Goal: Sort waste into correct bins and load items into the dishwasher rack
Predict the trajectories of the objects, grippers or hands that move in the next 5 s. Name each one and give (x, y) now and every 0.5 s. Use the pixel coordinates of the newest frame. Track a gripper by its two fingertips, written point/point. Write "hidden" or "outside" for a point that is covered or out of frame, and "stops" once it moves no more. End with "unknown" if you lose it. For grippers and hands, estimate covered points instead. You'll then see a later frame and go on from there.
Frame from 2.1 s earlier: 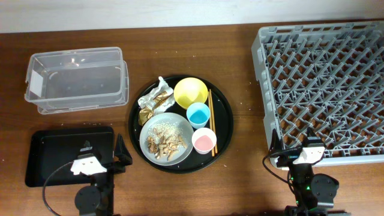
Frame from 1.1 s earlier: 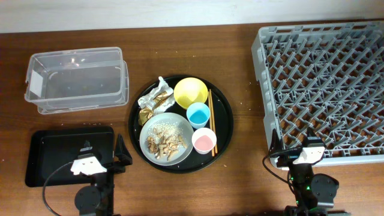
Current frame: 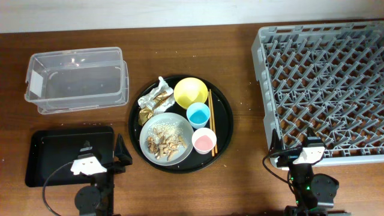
large crumpled white napkin: (155, 99) (155, 99) (155, 99) (155, 99) (155, 99) (155, 99) (130, 88) (75, 62) (75, 77) (77, 84) (77, 84)
robot's left gripper: (89, 142)/(119, 135) (90, 142)/(119, 134) (108, 123)/(134, 124) (138, 71)/(170, 73) (142, 72)/(169, 74) (157, 86)/(162, 86) (149, 63)/(149, 63) (53, 53)/(53, 53) (85, 56)/(105, 44) (151, 86)/(164, 83) (151, 68)/(151, 68)

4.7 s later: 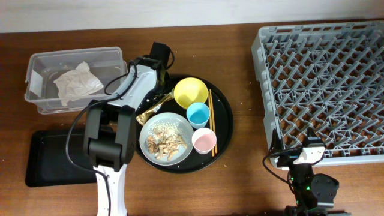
gold foil wrapper: (155, 107) (155, 107) (155, 107) (155, 107) (155, 107) (149, 97) (104, 84) (85, 79) stops
robot's left gripper: (155, 93)/(165, 89) (103, 47)/(103, 46) (73, 82)/(98, 63) (138, 98)/(161, 99) (149, 97)/(164, 105) (152, 92)/(152, 92) (69, 64)/(76, 45) (39, 126)/(49, 90) (15, 133)/(27, 96) stops
robot's right gripper: (276, 130)/(307, 128) (276, 130)/(307, 128) (275, 130)/(307, 128) (275, 130)/(307, 128) (276, 130)/(307, 128) (276, 130)/(307, 128) (276, 130)/(307, 128) (276, 130)/(307, 128) (276, 130)/(307, 128) (255, 159)/(274, 129) (199, 132)/(219, 112)

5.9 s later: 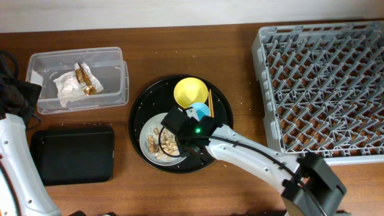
pink cup: hidden hidden hidden (338, 75) (347, 72) (347, 82) (347, 91) (347, 94) stops
robot's right gripper: (187, 144)/(198, 140) (192, 147)/(194, 146) (255, 88)/(255, 88) (351, 68)/(351, 68) (348, 73)/(348, 73) (356, 91)/(356, 93) (342, 71)/(342, 71) (345, 82)/(345, 82) (332, 62)/(332, 62) (173, 112)/(189, 101) (185, 118)/(197, 115)

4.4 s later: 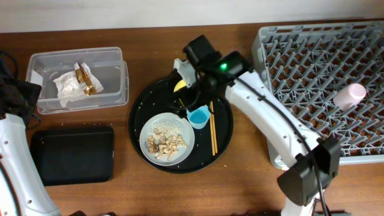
blue cup: (198, 115) (198, 115) (198, 115) (221, 104) (310, 64) (303, 86) (306, 84) (308, 81) (306, 79) (316, 83) (308, 78)
robot's right gripper: (173, 110)/(197, 97) (185, 118)/(197, 114) (185, 116)/(193, 114) (190, 121)/(190, 121) (318, 61)/(318, 61) (300, 83)/(300, 83) (305, 81)/(308, 84) (309, 73)/(309, 73) (302, 77)/(302, 77) (311, 84)/(312, 85) (305, 76)/(305, 77)

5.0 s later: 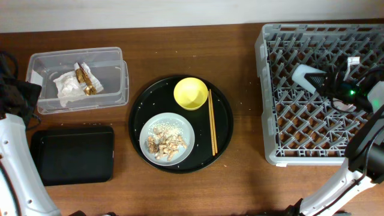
blue cup: (308, 78) (314, 86) (315, 97) stops
yellow bowl: (191, 94) (191, 94) (191, 94) (191, 94) (191, 94) (231, 91) (331, 86) (343, 106) (338, 111) (346, 123) (347, 130)
robot's right gripper: (305, 76)/(305, 77) (316, 89)/(317, 95) (316, 76)/(323, 80) (174, 103)/(196, 98) (171, 100)/(183, 94) (174, 91)/(174, 91) (306, 65)/(306, 65) (351, 98)/(351, 98) (341, 102)/(341, 102) (370, 124)/(372, 131) (357, 121)/(357, 121)

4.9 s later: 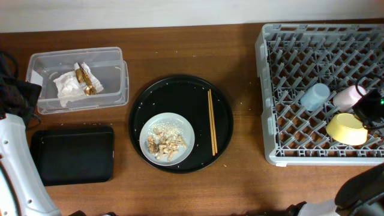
wooden chopstick: (214, 121) (214, 121) (214, 121) (214, 121) (215, 122) (215, 121) (243, 102) (282, 76) (275, 76) stops
robot's right gripper: (356, 114)/(356, 115) (350, 113)/(354, 117) (208, 112)/(220, 111) (210, 113)/(221, 113) (212, 114)/(220, 113) (212, 114)/(213, 114) (239, 85)/(240, 85) (281, 61)/(287, 62) (216, 81)/(230, 81) (208, 116)/(217, 116) (251, 79)/(251, 79)

